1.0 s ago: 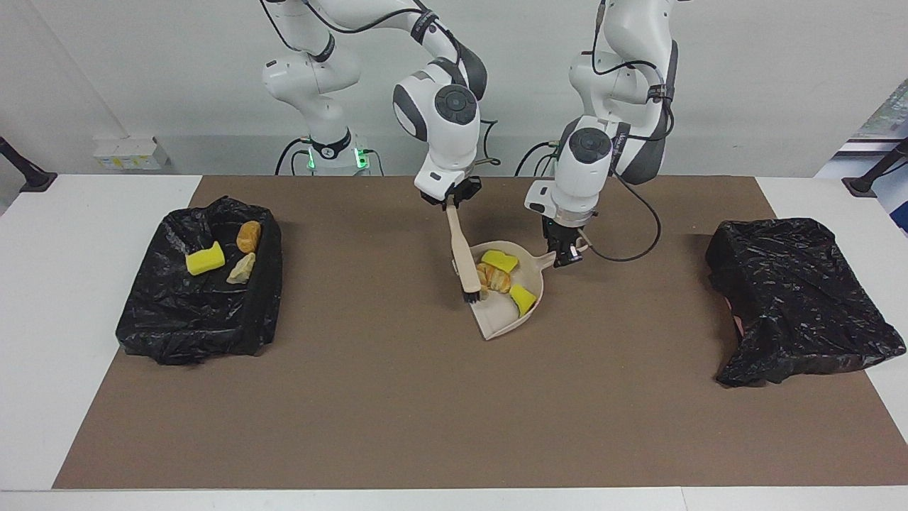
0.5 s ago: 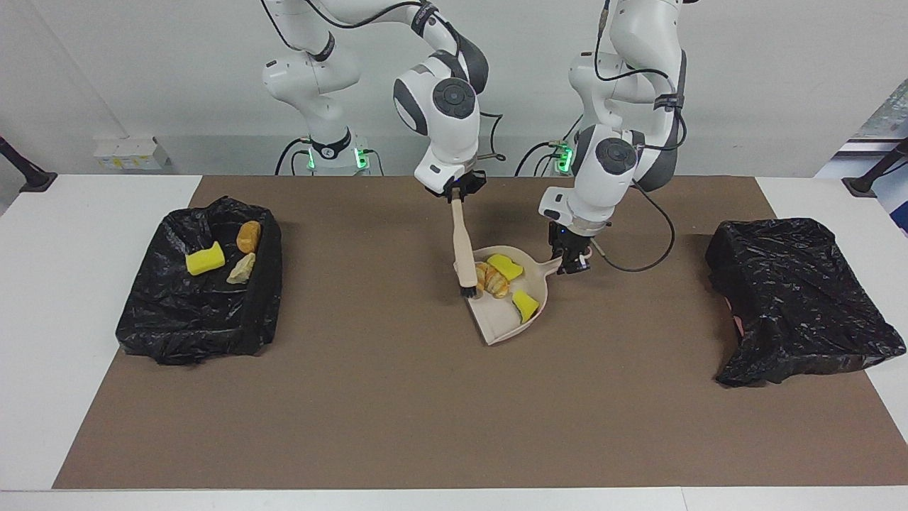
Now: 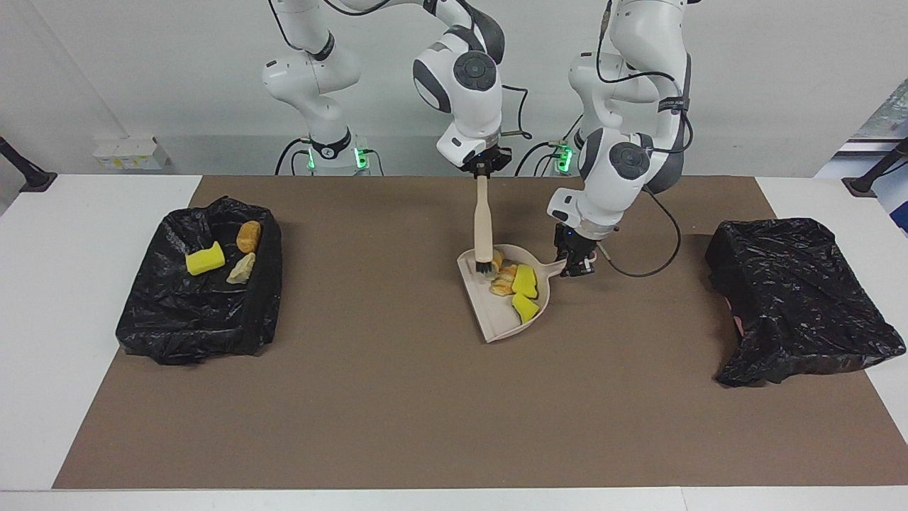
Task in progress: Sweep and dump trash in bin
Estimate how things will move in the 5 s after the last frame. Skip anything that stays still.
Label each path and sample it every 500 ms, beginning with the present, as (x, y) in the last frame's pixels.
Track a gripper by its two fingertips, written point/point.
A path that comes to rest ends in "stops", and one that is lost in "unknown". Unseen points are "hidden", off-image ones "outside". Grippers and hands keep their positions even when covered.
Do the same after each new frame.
beige hand brush: (482, 224) (478, 199) (472, 187) (477, 185) (473, 192) stops
beige dustpan: (508, 290) (518, 292) (557, 285) (642, 277) (724, 266) (804, 267) (855, 267) (872, 259) (873, 234) (837, 233) (760, 260)
striped bread piece: (495, 264) (494, 268) (529, 258) (611, 251) (690, 241) (762, 245) (784, 254) (772, 257) (766, 257) (766, 257) hidden
striped bread piece: (504, 280) (515, 281) (550, 273) (635, 267) (716, 256) (793, 258) (831, 261) (807, 270) (793, 274) (793, 274) hidden
yellow sponge piece: (525, 281) (538, 284) (574, 277) (662, 273) (745, 261) (825, 259) (864, 259) (836, 267) (830, 276) stops
yellow sponge piece: (525, 308) (538, 311) (574, 307) (662, 302) (746, 291) (828, 289) (870, 291) (852, 297) (848, 311) stops
robot's left gripper: (558, 266)/(564, 276) (571, 268)/(577, 279) (614, 263)/(620, 275) (705, 258)/(712, 270) (795, 242)/(803, 254) (878, 233)/(888, 245) outside outside outside (907, 168)/outside (809, 194)/(826, 202)
robot's right gripper: (477, 176)/(487, 176) (473, 154)/(483, 154) (465, 147)/(475, 147) (469, 150)/(478, 149) (467, 161)/(476, 160) (465, 165)/(474, 164) (461, 168)/(483, 167) (433, 199)/(469, 202) (369, 191)/(411, 195) (314, 155)/(361, 161) (290, 149)/(338, 157)

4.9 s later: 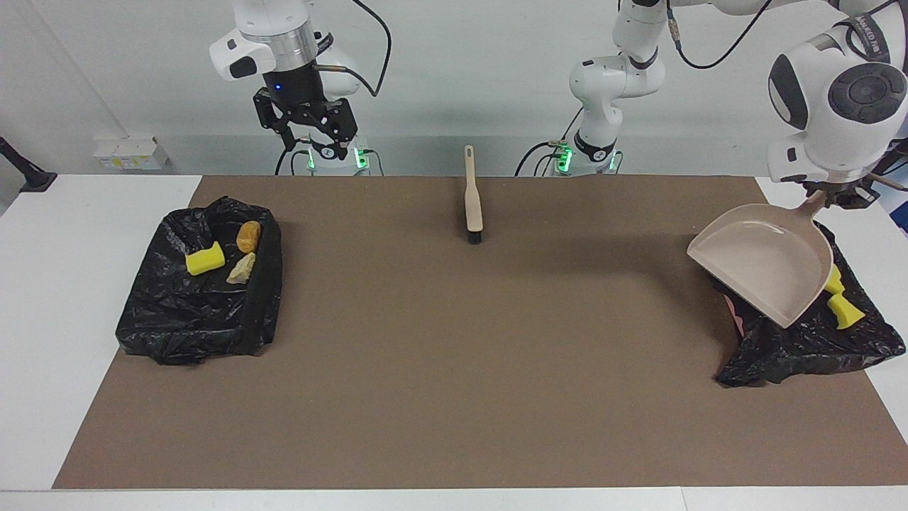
beige dustpan: (766, 258) (708, 276) (626, 277) (529, 283) (483, 309) stops
robot's left gripper: (816, 193)/(832, 201) (733, 208)/(750, 213) (637, 209)/(653, 212) (536, 218)/(551, 221) (475, 262)/(488, 264) (474, 265)/(488, 266) (481, 267)/(519, 267) (547, 275)/(589, 273) (633, 261)/(680, 262) (685, 239)/(733, 242) (699, 203)/(748, 207)
robot's right gripper: (293, 149)/(341, 157) (267, 152)/(316, 160) (244, 157)/(292, 166) (243, 158)/(291, 167) (231, 158)/(278, 169) stops

